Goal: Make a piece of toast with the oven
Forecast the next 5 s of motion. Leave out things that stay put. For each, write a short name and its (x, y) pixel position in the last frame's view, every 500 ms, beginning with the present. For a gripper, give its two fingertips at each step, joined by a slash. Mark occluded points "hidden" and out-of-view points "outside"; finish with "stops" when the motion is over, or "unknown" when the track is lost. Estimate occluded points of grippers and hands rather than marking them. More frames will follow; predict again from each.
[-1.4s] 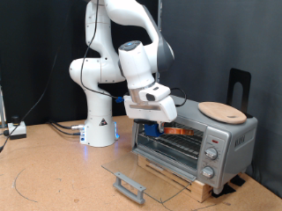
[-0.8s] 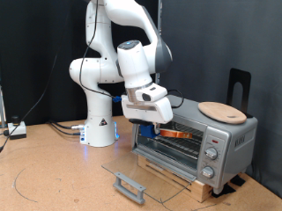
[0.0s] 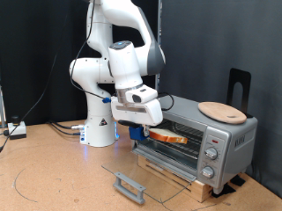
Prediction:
slice of bread: (167, 136) (170, 133) (173, 131) (173, 132) (172, 135) (174, 134) stops
fork with blue grip block: (139, 131) (143, 129) (147, 126) (145, 129) (141, 133) (143, 133) (145, 133) (149, 130) (153, 127) (161, 125) (161, 125)
gripper: (144, 135)/(136, 133) (144, 134)/(135, 132) (153, 128)/(144, 127) (149, 131)/(140, 129) (145, 138)/(136, 136) (146, 140)/(137, 138) (151, 135)/(142, 133) (146, 132)/(137, 130) (163, 127)/(152, 129) (170, 121)/(160, 128) (169, 122)/(158, 128)

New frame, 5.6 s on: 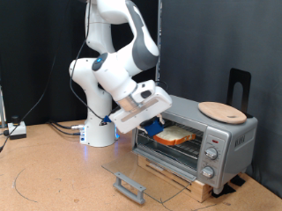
fork with blue grip block: (155, 127) (136, 128) (116, 124) (129, 100) (141, 85) (149, 82) (158, 75) (166, 71) (171, 78) (173, 92) (175, 99)
gripper: (160, 125)/(150, 131) (142, 126)/(132, 132) (123, 122)/(113, 128) (138, 101)/(129, 110) (145, 74)/(137, 84) (155, 79)/(147, 87) (166, 73)/(156, 79) (173, 70)/(163, 73) (178, 80)/(168, 82) (179, 91)/(168, 92) (187, 85)/(170, 90)

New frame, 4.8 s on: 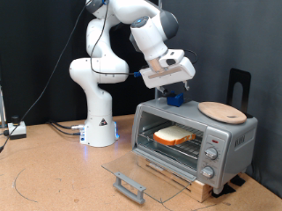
gripper: (185, 90)/(168, 93) (186, 72)/(169, 80) (181, 70)/(166, 81) (162, 74)/(150, 85) (142, 83)/(131, 91) (133, 92)/(132, 93) (117, 100)/(125, 94) (110, 103)/(125, 87) (103, 106)/(118, 87) (84, 113)/(100, 93) (70, 128)/(88, 108)

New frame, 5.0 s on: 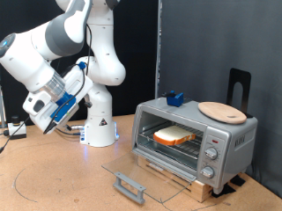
glass oven door with handle: (148, 176) (148, 176) (148, 176) (148, 176) (148, 176) (148, 176) (149, 172) (153, 162) (159, 151) (165, 140) (169, 138)
gripper: (70, 128)/(88, 108) (78, 139)/(95, 118) (79, 156)/(96, 137) (87, 160)/(101, 139) (90, 170)/(103, 149) (99, 173)/(112, 153) (113, 164)/(124, 145) (116, 145)/(123, 123) (125, 131)/(131, 110) (136, 119)/(141, 98) (135, 117)/(143, 97)

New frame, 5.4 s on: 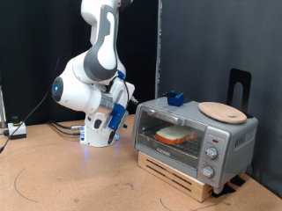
gripper: (126, 125)/(136, 105) (120, 129)/(129, 108) (117, 135)/(126, 113) (128, 138)/(135, 115) (140, 151)/(150, 127) (142, 145)/(151, 122) (165, 169)/(174, 142) (176, 160)/(179, 132) (181, 162)/(183, 135) (185, 174)/(188, 149) (187, 182)/(190, 157)

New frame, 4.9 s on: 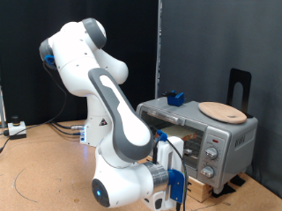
gripper: (187, 181)/(190, 156) (188, 186)/(191, 161) (196, 187)/(200, 163) (204, 184)/(207, 160) (206, 178)/(208, 167) (206, 175)/(207, 172) (207, 174)/(207, 171) stops

